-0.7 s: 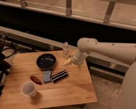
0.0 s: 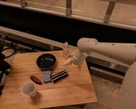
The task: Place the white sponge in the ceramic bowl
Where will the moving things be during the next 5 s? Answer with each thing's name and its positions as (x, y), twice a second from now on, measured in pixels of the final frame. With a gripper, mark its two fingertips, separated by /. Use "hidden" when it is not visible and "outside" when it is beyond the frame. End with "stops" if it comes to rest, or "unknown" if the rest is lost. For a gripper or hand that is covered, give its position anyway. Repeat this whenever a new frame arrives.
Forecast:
robot's right gripper: (64, 67)/(78, 71) (64, 67)/(78, 71) (64, 67)/(78, 71) (63, 67)/(77, 71) (57, 68)/(71, 70) (52, 68)/(67, 69) (50, 67)/(65, 68) (49, 68)/(64, 68) (47, 68)/(62, 68) (46, 68)/(61, 68) (45, 69)/(60, 68)

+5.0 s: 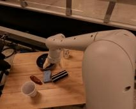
robot's right gripper: (45, 69)/(60, 68) (41, 69)/(56, 67) (40, 70)/(55, 69) (40, 71)/(55, 69) (40, 72)/(54, 70) (39, 73)/(53, 70) (37, 76)/(52, 72) (36, 75)/(51, 71) (36, 74)/(50, 70) (35, 74)/(49, 69) (38, 74)/(51, 70)

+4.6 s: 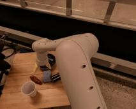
robot's right gripper: (35, 74)/(49, 69) (38, 74)/(52, 71) (38, 73)/(51, 69) (39, 74)/(52, 71) (41, 76)/(54, 74) (44, 76)/(52, 75) (47, 75)/(50, 75) (46, 73)/(49, 73) (42, 73)/(51, 71) (38, 72)/(52, 70) (41, 73)/(50, 71)

